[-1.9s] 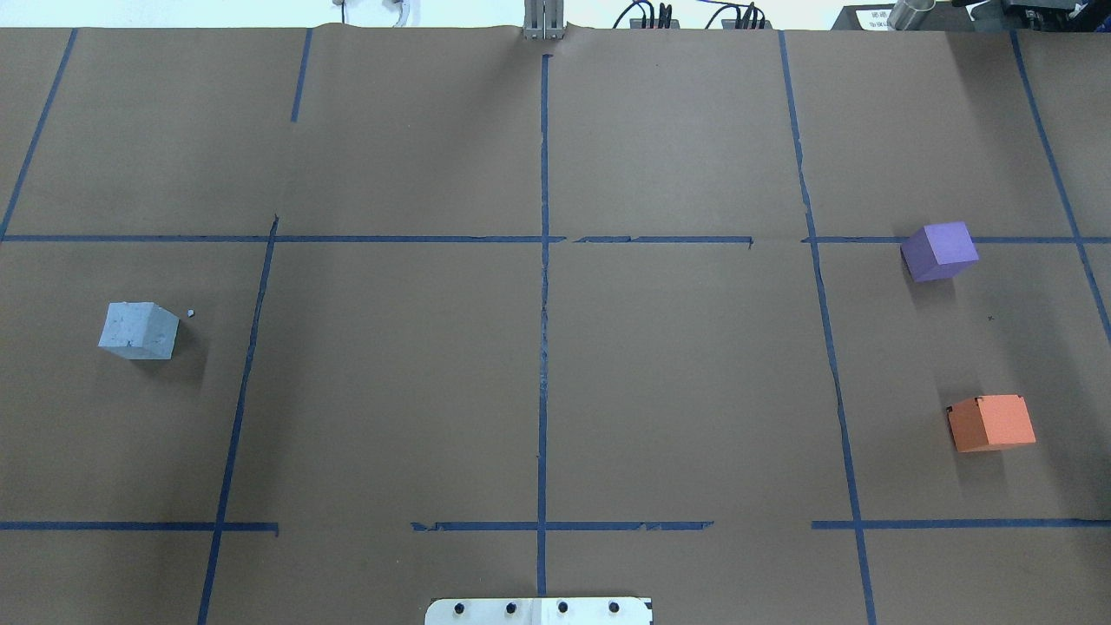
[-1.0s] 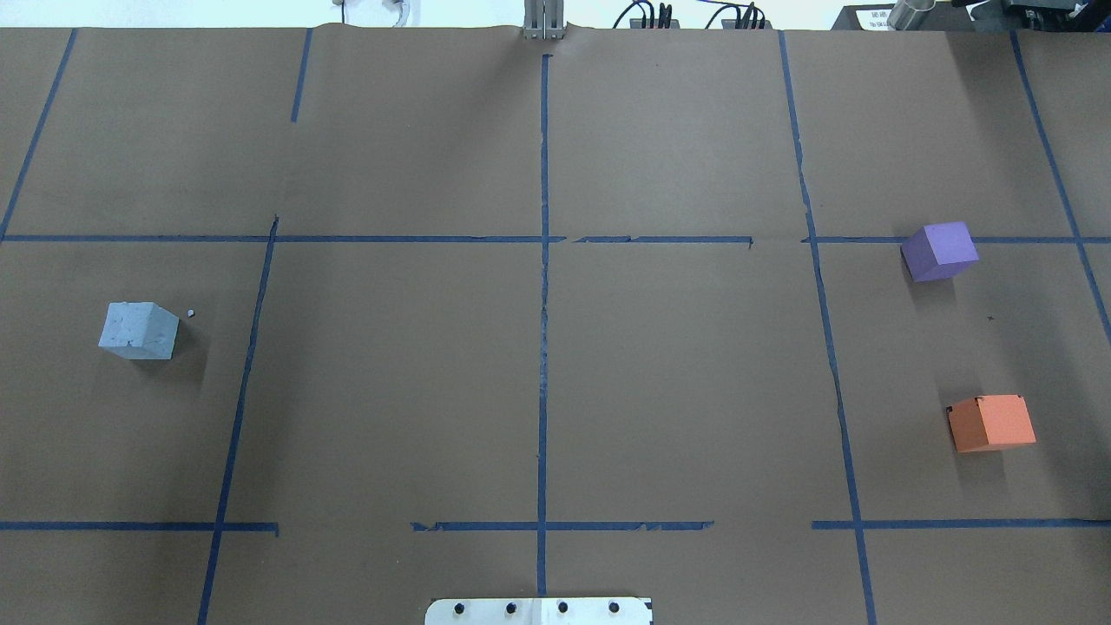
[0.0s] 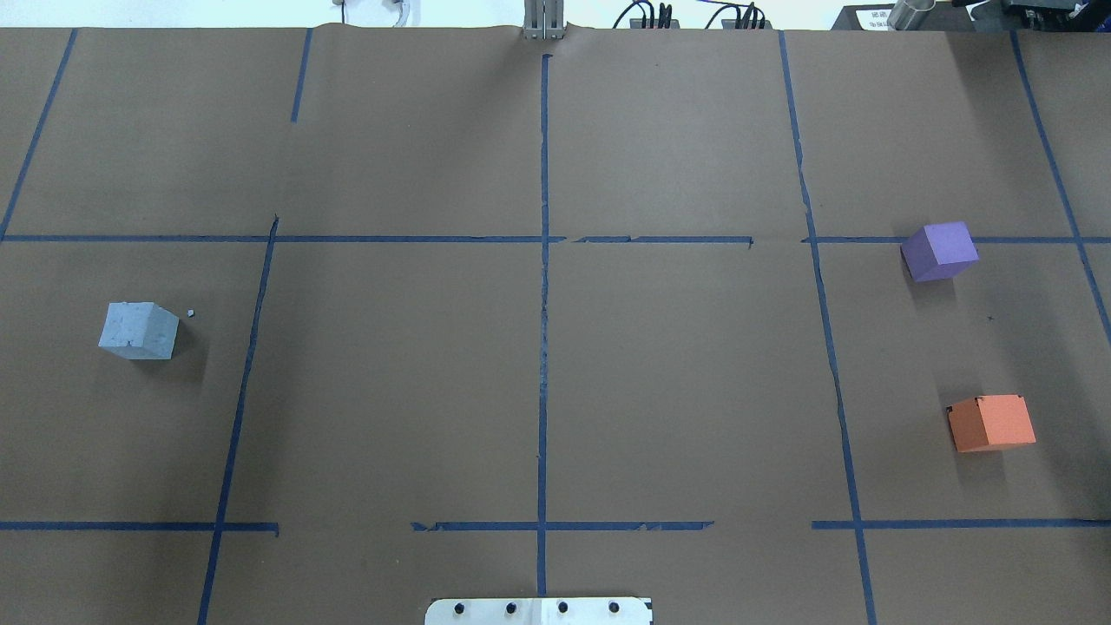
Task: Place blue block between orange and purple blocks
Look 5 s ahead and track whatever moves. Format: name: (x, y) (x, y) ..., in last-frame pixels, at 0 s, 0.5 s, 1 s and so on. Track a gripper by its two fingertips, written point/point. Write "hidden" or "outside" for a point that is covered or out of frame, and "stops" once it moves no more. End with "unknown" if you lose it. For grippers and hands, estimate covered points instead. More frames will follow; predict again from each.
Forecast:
light blue block: (139, 330) (139, 330) (139, 330) (139, 330) (139, 330) (139, 330) (261, 307) (406, 291) (527, 323) (552, 327) (552, 319)
robot's left gripper: outside outside outside (57, 320)/(124, 320) (85, 318)/(150, 319) (110, 331)/(173, 333) (189, 302)/(225, 303) (405, 291)/(444, 292) (517, 322)/(553, 324) (534, 325)/(570, 327) (504, 288)/(570, 290)
robot's right gripper: outside outside outside outside outside outside outside outside outside outside (1057, 270)/outside

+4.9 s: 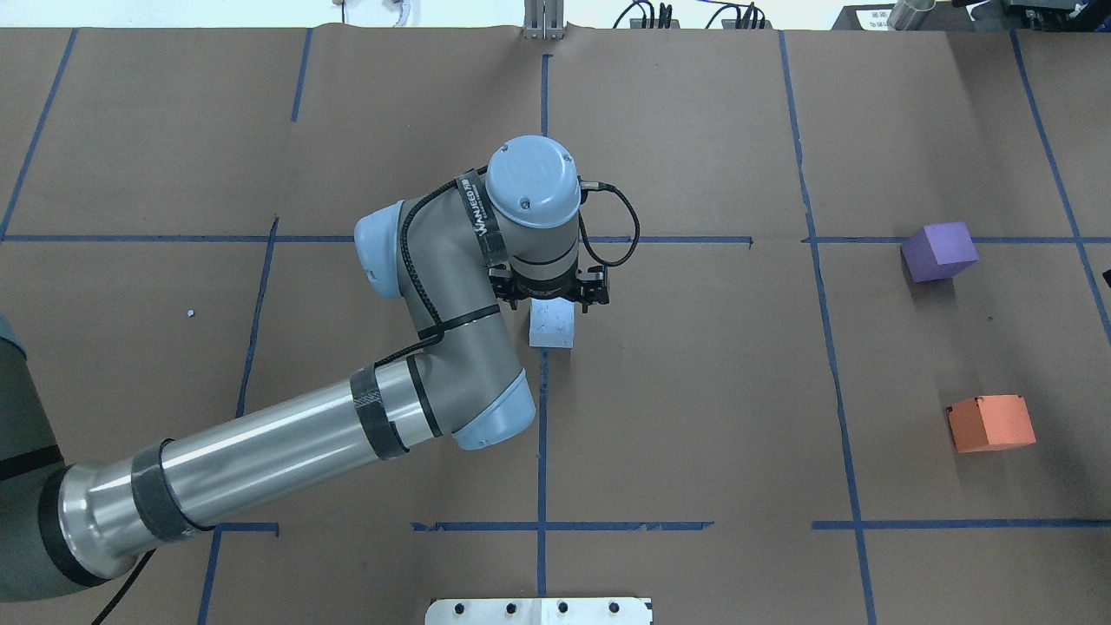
light blue block: (552, 319) (552, 319) (552, 319) (552, 319) (550, 319) (547, 319) (546, 319) (548, 318) (550, 318) (696, 327) (842, 337)
robot's left gripper: (519, 300)/(578, 303) (424, 274)/(493, 274) (252, 291)/(324, 297) (159, 320)/(233, 331) stops
robot's right gripper: (1106, 282)/outside (899, 245)/(967, 246) (665, 286)/(738, 288) (555, 304)/(621, 307) (535, 302)/(599, 307) (531, 306)/(594, 311) (515, 310)/(578, 315) (522, 315)/(567, 319) (532, 308)/(572, 312) (695, 292)/(735, 294) (889, 324)/(930, 319)

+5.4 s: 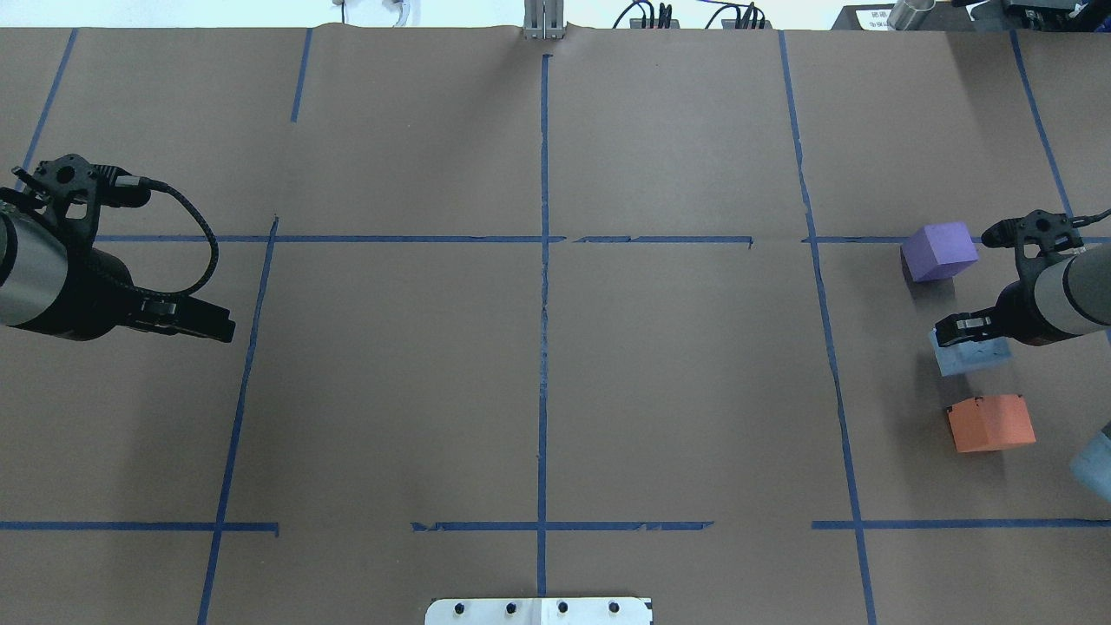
robot's left gripper: (154, 321)/(229, 330) (154, 321)/(229, 331) (153, 321)/(229, 331) (153, 321)/(229, 330) (149, 323)/(226, 332) (146, 324)/(223, 332) (76, 293)/(153, 313) outside outside outside outside
robot's right gripper: (938, 339)/(979, 334) (936, 331)/(977, 328) (922, 331)/(962, 331) (928, 332)/(968, 332) (927, 329)/(989, 330) (962, 301)/(1028, 302) (1076, 253)/outside outside outside outside outside

